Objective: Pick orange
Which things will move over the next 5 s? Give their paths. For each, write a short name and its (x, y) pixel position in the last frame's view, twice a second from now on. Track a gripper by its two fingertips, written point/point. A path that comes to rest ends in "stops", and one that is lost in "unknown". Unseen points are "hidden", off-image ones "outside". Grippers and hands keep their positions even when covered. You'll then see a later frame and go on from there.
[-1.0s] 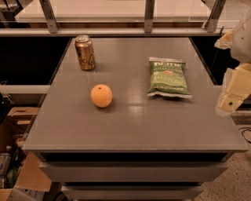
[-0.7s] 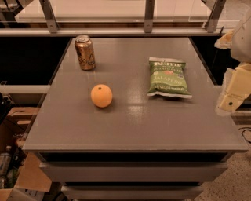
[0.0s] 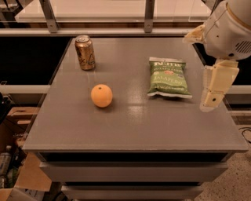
orange fruit: (102, 96) (102, 96) (102, 96) (102, 96) (102, 96) (102, 96) (102, 96) (102, 96) (104, 96) (105, 91) (106, 84)
robot gripper with cream fingers: (183, 41)/(205, 111) (145, 48)/(182, 111) (111, 58)/(158, 114) (89, 69)/(141, 118) (73, 77)/(129, 120) (72, 77)/(127, 118) (74, 79)/(126, 115) (83, 91)/(115, 113) (91, 98)/(109, 111) (93, 94)/(110, 106) (94, 87)/(113, 99)

